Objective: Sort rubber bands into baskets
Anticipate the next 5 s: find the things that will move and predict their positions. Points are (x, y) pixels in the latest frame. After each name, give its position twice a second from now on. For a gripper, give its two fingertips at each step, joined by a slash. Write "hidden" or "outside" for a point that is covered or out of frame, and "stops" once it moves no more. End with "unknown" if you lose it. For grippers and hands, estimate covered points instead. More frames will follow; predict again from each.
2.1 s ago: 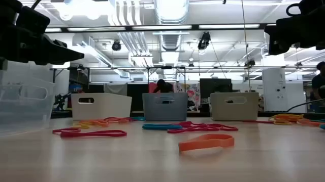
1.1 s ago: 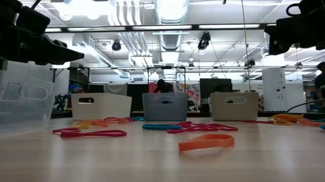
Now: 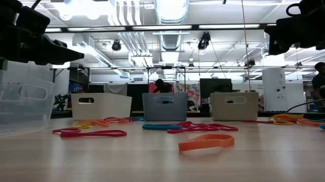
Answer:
red rubber band: (187, 128) (187, 128) (187, 128) (187, 128) (187, 128) (187, 128) (187, 128) (187, 128) (186, 125) (177, 107) (158, 68)
robot's left gripper: (82, 56)/(80, 56) (67, 34)/(60, 31) outside outside (85, 19)/(80, 13) (109, 31)/(107, 27) (108, 41)/(105, 39) (111, 38)/(108, 36) (111, 41)/(109, 39) (113, 39)/(111, 37) (114, 36)/(112, 34)
robot's right gripper: (276, 30)/(267, 35) (277, 11)/(267, 18) (242, 13)/(239, 21) (229, 53)/(229, 57) (227, 81)/(224, 81) (211, 105)/(209, 103) (186, 104)/(185, 102) (193, 125)/(193, 124) (192, 119)/(192, 119) (181, 92)/(181, 92) (158, 33)/(158, 33)

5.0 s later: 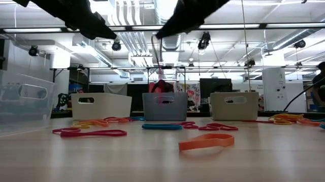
red rubber band: (158, 68) (158, 45) (162, 34) (166, 49) (166, 81) (166, 94) (166, 100) hidden hidden hidden hidden
robot's left gripper: (114, 36)/(112, 34) (100, 26)/(98, 24) (102, 25)/(101, 25) (104, 15)/(103, 15) (108, 22)/(107, 21) (109, 23)/(109, 22) (109, 23)/(109, 22) (109, 23)/(109, 23) (108, 28)/(108, 27) (115, 34)/(114, 32) (126, 46)/(124, 44)
robot's right gripper: (158, 33)/(158, 33) (159, 18)/(159, 18) (157, 14)/(157, 14) (163, 30)/(163, 30) (163, 68)/(163, 68) (164, 87)/(164, 87) (168, 91)/(168, 91) (167, 91)/(168, 92) (166, 83)/(169, 85) (169, 35)/(170, 38) (197, 31)/(197, 34)

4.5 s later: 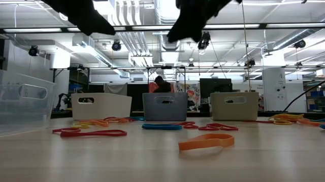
blue rubber band: (162, 127) (162, 127) (162, 127) (162, 127) (162, 127) (162, 127) (161, 127) (148, 99) (128, 80) (107, 79) (104, 88)
robot's left gripper: (115, 34)/(114, 32) (126, 46)/(124, 44) (140, 74)/(139, 73) (150, 101)/(149, 102) (151, 112)/(151, 117) (150, 123)/(150, 129) (150, 128)/(150, 128) (142, 94)/(142, 94) (117, 56)/(117, 56) (104, 72)/(104, 72) (103, 90)/(103, 90)
robot's right gripper: (169, 35)/(170, 38) (197, 31)/(197, 34) (200, 28)/(200, 35) (211, 35)/(208, 42) (212, 34)/(208, 40) (211, 32)/(207, 38) (211, 32)/(207, 38) (211, 33)/(207, 38) (210, 32)/(206, 37) (208, 29)/(205, 34) (208, 29)/(205, 34)

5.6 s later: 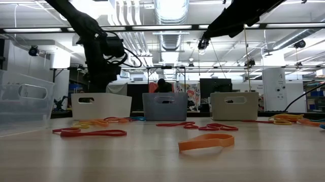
yellow rubber band: (281, 121) (281, 121) (281, 121) (281, 121) (281, 121) (281, 121) (281, 121) (280, 122) (253, 102) (211, 75) (197, 47)
yellow rubber band: (287, 117) (287, 117) (287, 117) (287, 117) (287, 117) (287, 117) (287, 117) (287, 117) (267, 113) (222, 107) (192, 120)
orange rubber band: (294, 120) (294, 120) (294, 120) (294, 120) (294, 120) (294, 120) (294, 120) (294, 120) (285, 120) (275, 121) (274, 121)
robot's left gripper: (102, 100)/(102, 100) (104, 95)/(106, 95) (118, 51)/(118, 50) (115, 41)/(114, 41) (117, 36)/(116, 36) stops
robot's right gripper: (208, 29)/(205, 35) (208, 31)/(205, 36) (203, 35)/(207, 42) (241, 50)/(247, 53) (268, 82)/(277, 83) (271, 115)/(279, 114) (272, 123)/(279, 122) (276, 127)/(276, 127) (256, 105)/(256, 105) (206, 50)/(206, 50) (190, 18)/(190, 18)

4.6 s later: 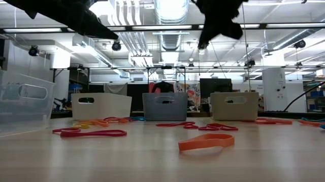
yellow rubber band: (197, 69) (197, 42) (215, 59) (225, 75) (227, 87) hidden hidden hidden hidden hidden hidden
yellow rubber band: (197, 106) (191, 123) stops
robot's left gripper: (117, 37)/(116, 37) (117, 37)/(116, 37) (117, 37)/(116, 37) (117, 37)/(116, 37) (116, 38)/(116, 37) (116, 38)/(116, 37) (116, 36)/(116, 33) (111, 35)/(109, 32) (107, 49)/(104, 45) (108, 75)/(105, 73) (104, 105)/(98, 106)
robot's right gripper: (200, 41)/(200, 41) (192, 18)/(192, 18) (208, 41)/(208, 41) (224, 63)/(224, 63) (229, 78)/(229, 78) (224, 88)/(224, 88) (225, 91)/(226, 90) (222, 87)/(227, 85) (205, 54)/(210, 55) (205, 39)/(209, 42) (211, 48)/(215, 51)

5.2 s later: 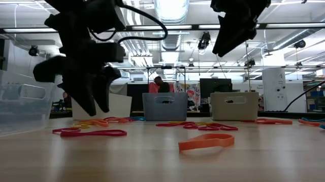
orange rubber band: (94, 122) (94, 122) (94, 122) (98, 120) (114, 107) (103, 63) (37, 45) (1, 77) (4, 106) (9, 125) (9, 125)
robot's left gripper: (106, 111)/(94, 115) (115, 109)/(105, 114) (115, 116)/(104, 120) (110, 123)/(102, 126) (122, 109)/(122, 109) (126, 44)/(126, 44) (22, 32)/(22, 32) outside outside outside (50, 67)/(38, 66)
robot's right gripper: (215, 53)/(219, 55) (215, 51)/(220, 53) (214, 50)/(220, 53) (214, 50)/(220, 53) (214, 50)/(220, 53) (211, 57)/(217, 60) (208, 61)/(214, 65) (206, 59)/(212, 63) (206, 60)/(212, 63) (206, 59)/(212, 63) (203, 56)/(209, 61)

